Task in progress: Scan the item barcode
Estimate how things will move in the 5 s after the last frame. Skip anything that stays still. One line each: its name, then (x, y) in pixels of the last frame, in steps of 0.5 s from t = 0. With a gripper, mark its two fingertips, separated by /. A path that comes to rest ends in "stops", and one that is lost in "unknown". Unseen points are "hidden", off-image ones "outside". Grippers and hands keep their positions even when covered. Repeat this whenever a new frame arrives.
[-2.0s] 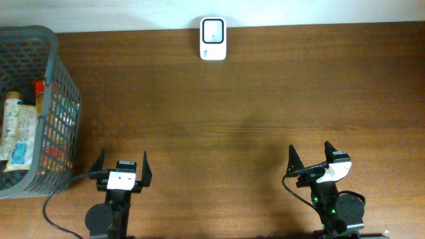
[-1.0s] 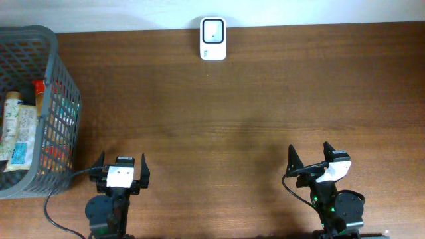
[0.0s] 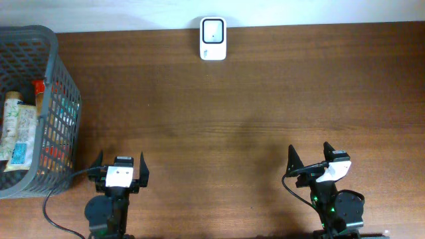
orange spaghetti packet: (48, 125) (48, 125) (48, 125) (48, 125) (48, 125) (35, 118) (19, 109) (3, 100) (19, 119) (31, 135) (30, 136)
small teal tissue pack: (65, 110) (65, 110) (65, 110) (65, 110) (65, 110) (48, 99) (28, 85) (7, 72) (32, 92) (54, 107) (61, 101)
robot's left gripper: (103, 151)/(140, 153) (91, 105)/(134, 115) (85, 30)/(125, 41) outside/(3, 101) (33, 126)/(51, 115) (38, 123)/(57, 112) (55, 113)/(57, 112) outside outside (13, 123)/(26, 115) (10, 135)/(29, 119)

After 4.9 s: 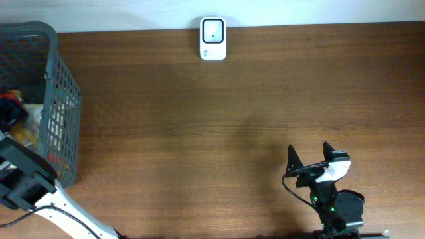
orange spaghetti packet: (30, 136) (30, 137) (56, 73) (149, 104) (209, 136) (220, 143) stops
small teal tissue pack: (61, 101) (61, 101) hidden (61, 101) (61, 101) (61, 101) (61, 101) (61, 101) (108, 88) (155, 118) (184, 145)
robot's left gripper: (6, 136)/(26, 120) (20, 123)/(22, 121) outside/(1, 34) (162, 94)/(165, 94) (212, 123)/(239, 117) outside/(17, 56) (30, 97)/(50, 84) (63, 96)/(64, 95) (67, 60)/(70, 59) (179, 129)/(200, 130) outside/(35, 53)

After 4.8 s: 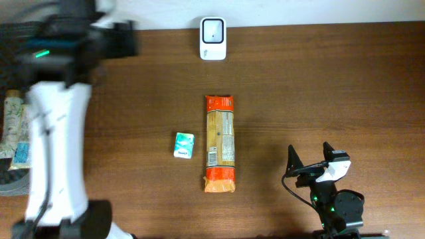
pale yellow pouch: (33, 135) (33, 135) (33, 135) (31, 129) (99, 128) (162, 135) stops
white tube with gold cap: (11, 124) (11, 124) (11, 124) (11, 124) (12, 124) (13, 124) hidden (13, 124) hidden (64, 97) (136, 101)
robot's left gripper: (101, 39)/(142, 38) outside/(28, 111) (23, 142)/(47, 130) (40, 132)/(42, 130) (102, 76)/(104, 75) (145, 134)/(168, 117) outside outside/(29, 118) (17, 129)/(17, 129) outside (139, 117)/(139, 117)

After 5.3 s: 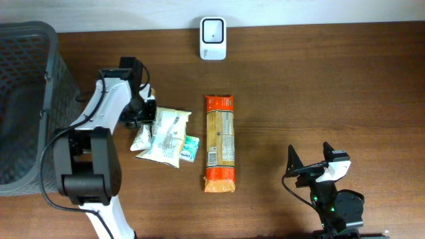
orange spaghetti packet: (220, 143) (220, 143) (220, 143) (220, 143) (218, 144) (217, 146) (235, 143) (250, 140) (248, 99) (262, 43) (198, 16)
small teal tissue pack: (189, 148) (196, 153) (196, 153) (196, 153) (194, 153) (189, 157) stops
pale yellow pouch: (166, 137) (176, 139) (176, 139) (176, 139) (175, 140) (170, 140) stops
robot's left gripper: (142, 124)/(152, 123) (110, 75)/(146, 78) (35, 77)/(77, 71) stops
robot's right gripper: (291, 146)/(323, 143) (294, 145)/(326, 144) (283, 133)/(315, 126) (259, 112)/(284, 110) (223, 134)/(235, 135) (217, 137)/(217, 137) (258, 122)/(258, 122) (241, 134)/(250, 133) (243, 92)/(244, 93) (261, 38)/(263, 37) (197, 15)/(198, 14)

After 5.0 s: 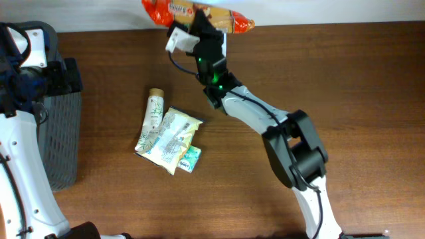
orange spaghetti packet: (198, 16) (197, 29) (319, 61) (327, 85) (336, 110) stops
small teal tissue pack: (189, 159) (189, 159) (189, 159) (189, 159) (189, 159) (191, 161) (193, 163) (199, 162) (199, 163) (241, 122) (246, 123)
robot's right gripper: (197, 15)/(198, 14) (195, 27)/(195, 26) (305, 55)/(308, 54) (306, 103)/(337, 100) (207, 136)/(215, 135) (212, 151)/(212, 151) (188, 155)/(194, 146) (219, 122)/(219, 122) (197, 162)/(203, 148) (231, 116)/(231, 116) (252, 119)/(258, 119)

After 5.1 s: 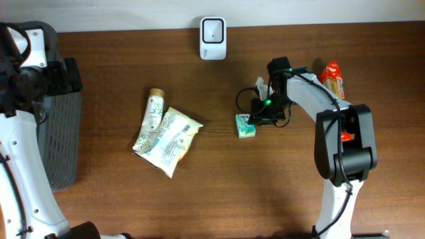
small teal tissue pack: (246, 125) (244, 100) (272, 72) (279, 82) (248, 143) (258, 138) (254, 137) (249, 135) (244, 127) (243, 124) (257, 137)
robot's right gripper: (250, 124)/(254, 124) (251, 99)/(252, 99) (281, 73)/(281, 73) (300, 64)/(300, 64) (247, 121)/(253, 121) (252, 135)/(263, 128) (257, 143)/(265, 140) (258, 138)/(267, 137) (252, 146)/(252, 146) (252, 132)/(252, 132) (253, 141)/(264, 141)

